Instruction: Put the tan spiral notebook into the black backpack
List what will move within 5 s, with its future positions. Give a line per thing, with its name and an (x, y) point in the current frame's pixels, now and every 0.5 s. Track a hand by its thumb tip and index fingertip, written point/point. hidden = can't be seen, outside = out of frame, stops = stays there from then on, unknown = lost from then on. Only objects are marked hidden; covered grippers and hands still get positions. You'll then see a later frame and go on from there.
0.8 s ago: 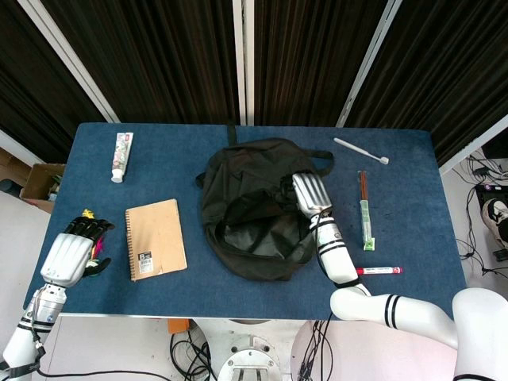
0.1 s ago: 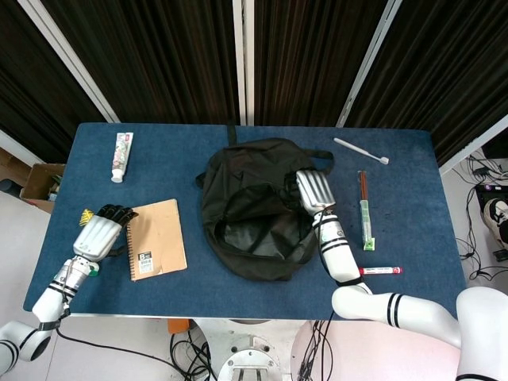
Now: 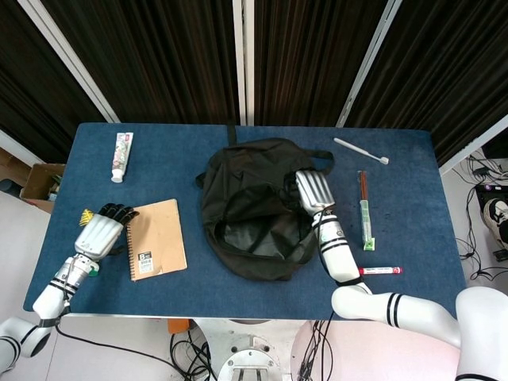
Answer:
tan spiral notebook: (156, 240) (159, 240) (180, 235) (189, 228) (190, 226) (189, 226) (175, 227) (189, 231) (241, 234) (252, 230) (262, 233)
left robot hand: (125, 248)/(139, 213) (133, 246)/(148, 216) (155, 246)/(167, 214) (165, 237)/(176, 209) (167, 236)/(175, 217) (166, 237)/(170, 223) (158, 238)/(159, 227) (173, 247)/(174, 238) (225, 250)/(230, 243) (249, 244)/(254, 238) (270, 245)/(278, 245)
right robot hand: (284, 202)/(283, 188) (284, 202)/(283, 189) (287, 202)/(287, 189) (287, 202)/(287, 189) (288, 202)/(288, 190) (287, 201)/(287, 188) (275, 194)/(275, 181) (260, 188)/(260, 174) (254, 185)/(253, 171) (253, 187)/(251, 174) (252, 190)/(250, 176)

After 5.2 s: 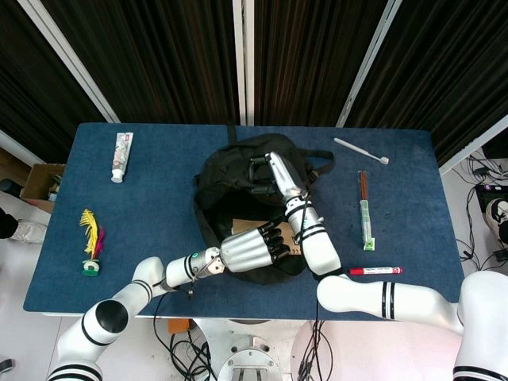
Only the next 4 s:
tan spiral notebook: (268, 237) (260, 216) (257, 214) (246, 213) (231, 202) (232, 202) (231, 202) hidden hidden
black backpack: (254, 206) (251, 205) (246, 203) (244, 202) (239, 199) stops
left robot hand: (279, 247)/(289, 251) (271, 228)/(278, 227) (260, 223)/(267, 217) (236, 216)/(245, 203) (216, 205)/(213, 189) (210, 212)/(210, 189) (180, 231)/(172, 195) (129, 230)/(123, 196) (85, 230)/(76, 196)
right robot hand: (252, 190)/(250, 177) (251, 193)/(249, 179) (250, 197)/(248, 184) (256, 202)/(253, 189) (257, 205)/(255, 192) (260, 198)/(258, 187) (260, 203)/(258, 192) (271, 232)/(268, 211) (329, 231)/(326, 182)

